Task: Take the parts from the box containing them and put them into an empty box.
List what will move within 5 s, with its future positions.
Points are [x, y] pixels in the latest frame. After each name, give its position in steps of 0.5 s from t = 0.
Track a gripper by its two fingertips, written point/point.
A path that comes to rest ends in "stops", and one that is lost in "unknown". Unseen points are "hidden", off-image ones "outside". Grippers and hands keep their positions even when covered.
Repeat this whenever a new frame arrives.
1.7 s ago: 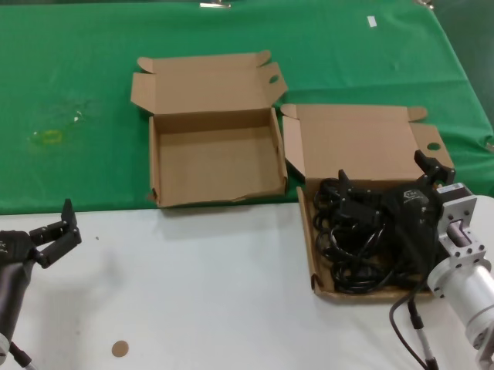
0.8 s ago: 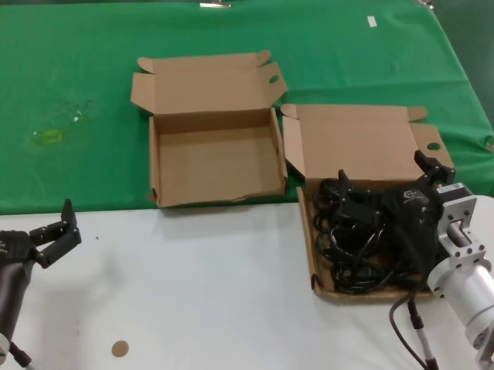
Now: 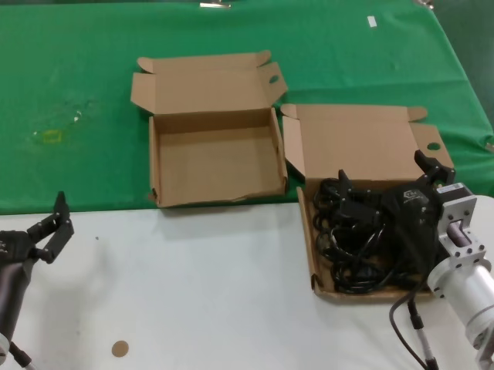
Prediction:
bundled black power cord: [366, 230] [366, 230] [366, 230] [366, 230] [366, 230] [366, 230] [366, 230] [366, 229] [369, 224] [360, 206] [316, 173]
robot's left gripper: outside/[64, 198] [8, 195]/[49, 193] [21, 192]/[38, 191] [27, 191]/[33, 191] stops
robot's right gripper: [345, 175]/[417, 157] [344, 171]/[417, 151] [345, 182]/[412, 145] [358, 226]/[399, 159] [395, 263]/[400, 184] [404, 260]/[391, 186] [387, 251]/[373, 189] [382, 245]/[372, 208] [383, 236]/[378, 218] [377, 219]/[374, 206] [326, 177]/[323, 164]

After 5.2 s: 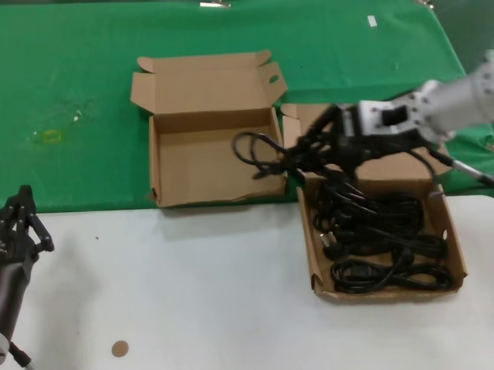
bundled black power cord: [290, 158] [226, 141] [211, 139] [209, 137] [207, 147] [207, 152] stops
robot's left gripper: [27, 191]/[32, 191] [27, 191]/[32, 191] [27, 191]/[32, 191] [27, 191]/[32, 191] [27, 191]/[32, 191] [27, 191]/[32, 191] [26, 192]/[34, 191] [16, 193]/[42, 192] [1, 198]/[56, 194] outside/[67, 199] outside/[70, 201]
robot's right gripper: [296, 164]/[293, 151] [235, 147]/[232, 134] [219, 145]/[216, 132] [215, 142]/[213, 130] [220, 137]/[218, 123] [220, 135]/[215, 104] [220, 146]/[215, 92] [215, 160]/[227, 95] [227, 165]/[261, 106] [260, 169]/[311, 123] [308, 173]/[373, 143]

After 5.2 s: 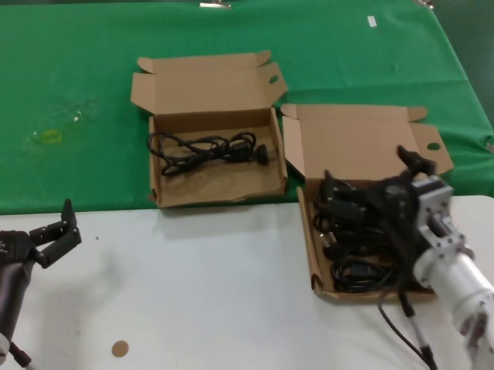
robot's right gripper: [330, 175]/[400, 152] [347, 176]/[419, 158] stops

